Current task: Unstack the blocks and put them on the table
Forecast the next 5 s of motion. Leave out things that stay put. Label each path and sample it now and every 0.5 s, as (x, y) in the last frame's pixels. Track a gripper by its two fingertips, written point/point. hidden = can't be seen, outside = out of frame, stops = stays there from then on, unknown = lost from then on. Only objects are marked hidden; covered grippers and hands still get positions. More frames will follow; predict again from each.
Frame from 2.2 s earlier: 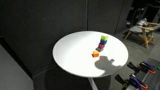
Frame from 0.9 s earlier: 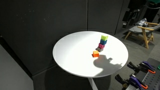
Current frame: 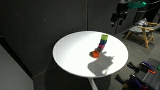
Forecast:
gripper: (120, 25)/(113, 27) (118, 24)/(111, 25) (117, 27)/(110, 28) (115, 31)/(109, 32) (113, 31)/(107, 33) (112, 31)/(107, 33) (111, 31)/(106, 33) (109, 33)/(103, 35) (107, 34)/(102, 36) (106, 36)/(103, 37) (107, 34)/(103, 35)

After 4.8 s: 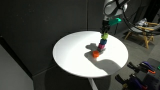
lime green block: (104, 36) (107, 33) (110, 32) (113, 35) (115, 38) (115, 38) (113, 39) (112, 39) (110, 39) stops
gripper: (106, 35)/(103, 36) (108, 32)/(105, 33) (112, 31)/(108, 33) (115, 35)/(111, 36) (116, 37)/(113, 38) (117, 38)/(113, 39) (115, 39)/(111, 40) (111, 39)/(108, 40) stops

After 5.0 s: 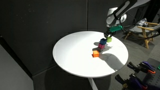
lime green block: (109, 39) (108, 41) (107, 44) stops
gripper: (110, 39)/(107, 40) (109, 40)/(106, 41) (108, 42)/(105, 43) (109, 41)/(104, 43) (110, 39)/(104, 41) (111, 36)/(105, 37) (112, 35)/(106, 36) (111, 35)/(106, 37) (109, 35)/(105, 37) stops

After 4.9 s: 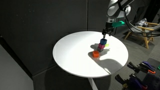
blue block: (104, 41) (104, 41) (104, 41) (104, 41) (104, 41) (104, 41) (105, 41) (107, 41) (108, 40) (110, 42) (111, 44)
gripper: (110, 36)/(104, 38) (110, 36)/(104, 38) (108, 37)/(103, 38) (106, 37)/(102, 40) (106, 39)/(101, 41) (105, 40)/(102, 42) (104, 39)/(102, 41) (107, 38)/(104, 40) (109, 39)/(107, 41) (111, 41)/(108, 43) (112, 44)/(109, 45)

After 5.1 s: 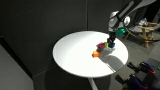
blue block: (112, 45) (113, 46) (113, 47) (114, 47) (113, 47) (113, 47) (114, 48) (114, 49) stops
gripper: (112, 44)/(110, 45) (113, 45)/(111, 47) (114, 46)/(112, 47) (114, 46)/(112, 47) (114, 46)/(112, 48) (114, 46)/(112, 48) (115, 47)/(113, 48) (117, 46)/(113, 48) (118, 46)/(114, 49) (118, 43)/(114, 46) (116, 41)/(112, 44)

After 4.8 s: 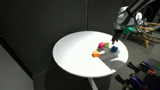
magenta block: (102, 46) (102, 46) (102, 46) (102, 46) (102, 46) (102, 46) (102, 46) (102, 46) (102, 45) (103, 45) (107, 45)
gripper: (117, 42)/(113, 44) (114, 41)/(111, 44) (112, 42)/(108, 45) (112, 44)/(108, 46) (111, 44)/(105, 46) (109, 44)/(103, 46) (107, 44)/(102, 46) (106, 44)/(100, 46) (104, 45)/(101, 46) (105, 44)/(102, 46) (108, 44)/(106, 45)

